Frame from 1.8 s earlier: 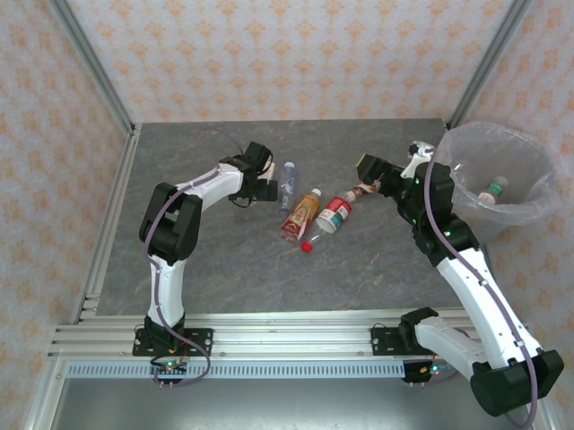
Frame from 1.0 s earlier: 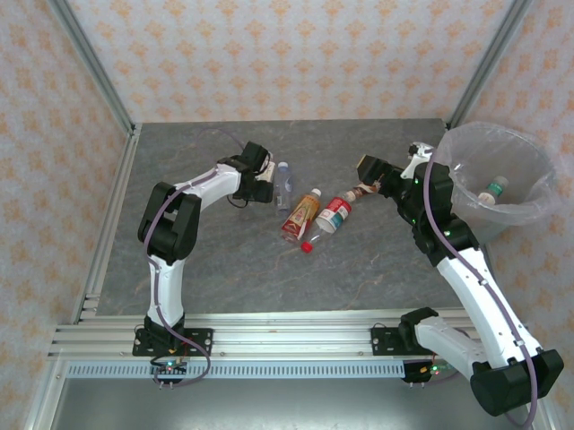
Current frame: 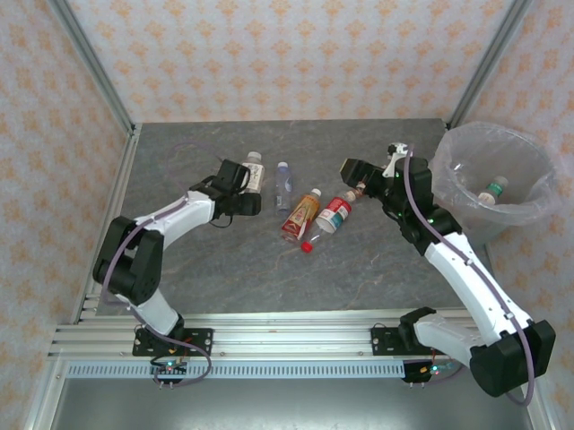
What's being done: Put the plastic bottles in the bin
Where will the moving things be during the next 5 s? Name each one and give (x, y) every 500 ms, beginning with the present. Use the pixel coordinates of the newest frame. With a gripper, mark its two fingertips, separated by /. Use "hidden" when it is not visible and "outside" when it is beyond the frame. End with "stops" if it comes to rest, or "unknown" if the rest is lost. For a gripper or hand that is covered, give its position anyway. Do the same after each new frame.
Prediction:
clear bottle with white label: (251, 180) (260, 179) (274, 181) (294, 186) (307, 190) (311, 188) (319, 184) (327, 180) (345, 172) (379, 155) (431, 133)
robot's left gripper: (235, 203)/(254, 204) (240, 201)/(260, 204) (262, 204)/(280, 210) (286, 209)/(304, 220) (288, 205)/(306, 215) (289, 204)/(307, 214) (274, 198)/(303, 211) (234, 192)/(268, 191) (221, 197)/(253, 190) (225, 201)/(257, 195) (227, 201)/(259, 196)
robot's right gripper: (348, 164)/(376, 173) (328, 162)/(356, 170) (310, 156)/(333, 164) (301, 161)/(319, 169) (303, 165)/(313, 169) (305, 164)/(315, 167) (321, 159)/(332, 162) (329, 157)/(341, 161) (344, 151)/(357, 155) (385, 126)/(401, 131) (438, 103)/(456, 111)

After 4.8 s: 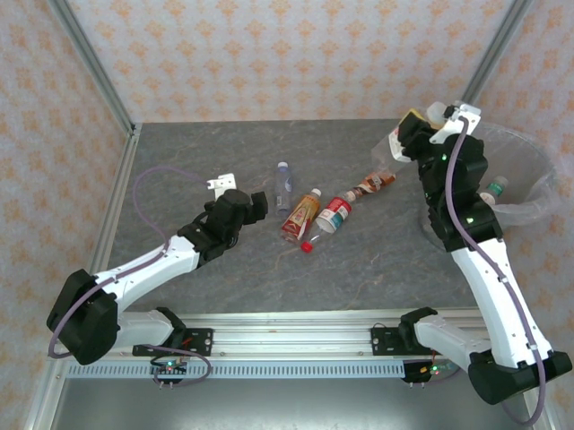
clear bottle with white label: (406, 140) (461, 127) (483, 128) hidden hidden (480, 186) stops
robot's left gripper: (225, 201)/(257, 195) (228, 202)/(260, 197) (228, 202)/(260, 197) (228, 202)/(260, 197) (227, 204)/(260, 198) (228, 203)/(260, 198) (229, 203)/(261, 198) (236, 204)/(268, 200) (236, 206)/(268, 202) (232, 203)/(264, 198) (226, 204)/(258, 198)
robot's right gripper: (414, 114)/(432, 120) (476, 101)/(494, 111) (496, 106)/(514, 118) (500, 125)/(517, 136) (503, 145)/(516, 158) (488, 148)/(514, 177) (489, 146)/(514, 175) (469, 134)/(497, 161) (421, 124)/(453, 144) (350, 144)/(385, 149) (348, 149)/(380, 158)

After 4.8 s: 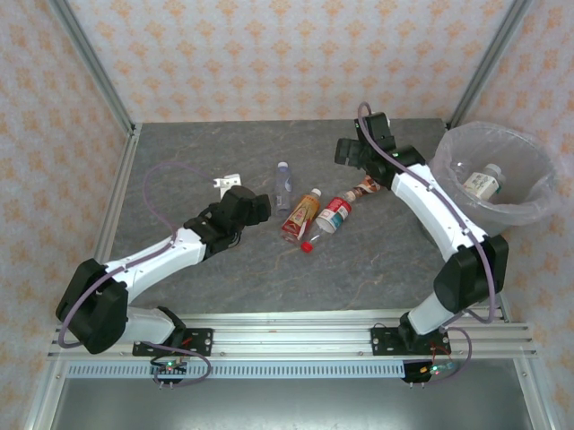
brown coffee bottle: (373, 182) (373, 182) (373, 182) (373, 182) (373, 182) (374, 182) (375, 179) (373, 170) (370, 156) (379, 145) (415, 140)
robot's left gripper: (229, 205)/(261, 199) (214, 205)/(246, 196) (206, 210)/(238, 199) (201, 213)/(232, 201) (198, 214)/(229, 202) (198, 214)/(229, 202) (199, 216)/(231, 204) (203, 217)/(235, 205) (208, 217)/(239, 207) (211, 216)/(242, 206) (217, 214)/(247, 204)
robot's right gripper: (345, 151)/(379, 156) (349, 159)/(377, 173) (357, 166)/(380, 185) (358, 163)/(378, 182) (365, 171)/(382, 188) (369, 178)/(382, 189) (372, 175)/(384, 184) (371, 163)/(384, 171) (357, 148)/(373, 153) (369, 135)/(385, 140) (398, 124)/(416, 130)

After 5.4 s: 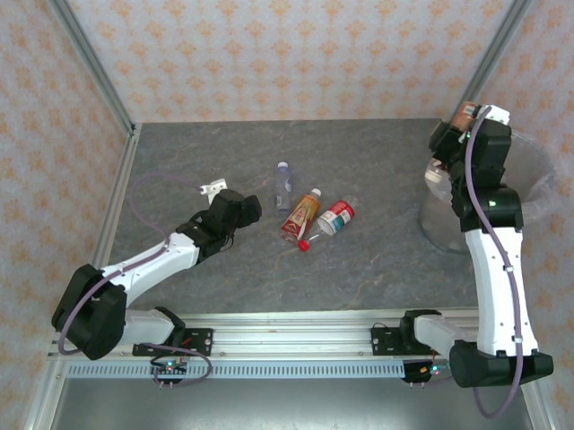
brown coffee bottle: (454, 138) hidden hidden hidden (464, 175) hidden (460, 175) stops
robot's left gripper: (221, 211)/(251, 201) (222, 209)/(252, 200) (224, 209)/(254, 201) (227, 211)/(257, 203) (230, 212)/(260, 204) (231, 211)/(260, 204) (233, 210)/(262, 203) (242, 212)/(271, 207) (256, 203)/(285, 198) (265, 199)/(294, 194) (264, 199)/(290, 195)
robot's right gripper: (447, 128)/(466, 137) (504, 140)/(523, 152) (486, 148)/(510, 163) (473, 142)/(508, 164) (463, 137)/(496, 160) (425, 134)/(458, 150) (364, 143)/(399, 146) (346, 160)/(379, 162) (349, 166)/(381, 172) stops

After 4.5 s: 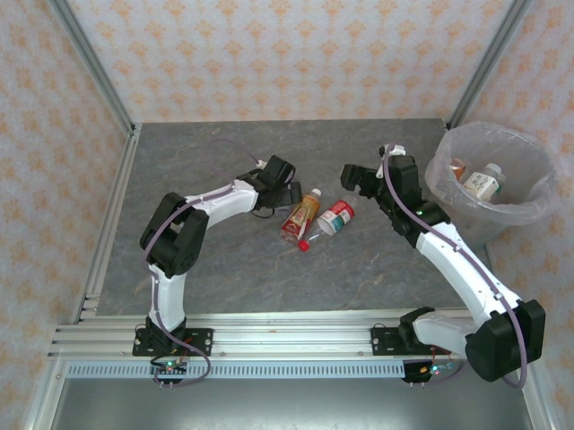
bluish clear bottle: (283, 187) (283, 187) (280, 187) (277, 186) (277, 185) (284, 183) (291, 180) (300, 182) (310, 186) (316, 184) (339, 176)
robot's left gripper: (265, 199)/(294, 194) (264, 199)/(290, 195) (266, 204)/(285, 203) (265, 206)/(280, 205) (265, 201)/(280, 201) (267, 199)/(282, 198) (275, 198)/(289, 199) (296, 204)/(307, 209) (300, 203)/(312, 208) (297, 201)/(316, 208) (282, 194)/(307, 205)
robot's right gripper: (349, 169)/(381, 175) (349, 170)/(381, 176) (350, 170)/(381, 176) (349, 171)/(380, 178) (348, 171)/(379, 179) (347, 173)/(378, 180) (338, 170)/(364, 182) (313, 154)/(332, 169) (307, 159)/(321, 170) (314, 159)/(325, 166) (339, 151)/(353, 157)

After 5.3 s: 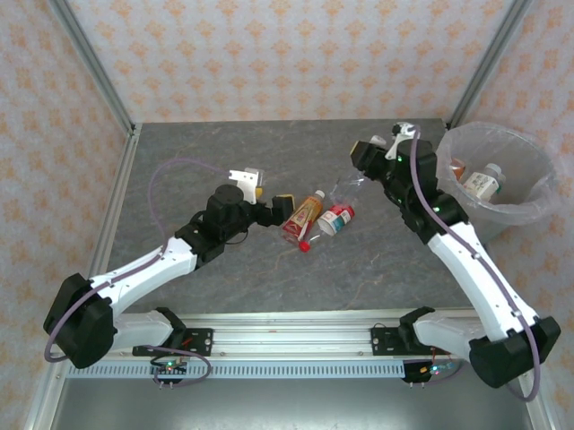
bluish clear bottle: (355, 171) (404, 159) (454, 146) hidden hidden hidden hidden (479, 180) stops
robot's left gripper: (262, 190)/(290, 197) (247, 189)/(278, 190) (249, 195)/(279, 195) (249, 196)/(279, 196) (247, 200)/(277, 200) (247, 205)/(277, 204) (249, 215)/(279, 213) (260, 231)/(290, 234) (278, 221)/(306, 227) (281, 221)/(307, 229) (281, 223)/(305, 233)
robot's right gripper: (359, 146)/(375, 151) (393, 136)/(412, 141) (470, 113)/(495, 122) (528, 127)/(552, 138) (508, 150)/(549, 160) (475, 136)/(517, 153) (397, 136)/(432, 148) (360, 149)/(389, 161) (355, 151)/(383, 163) stops

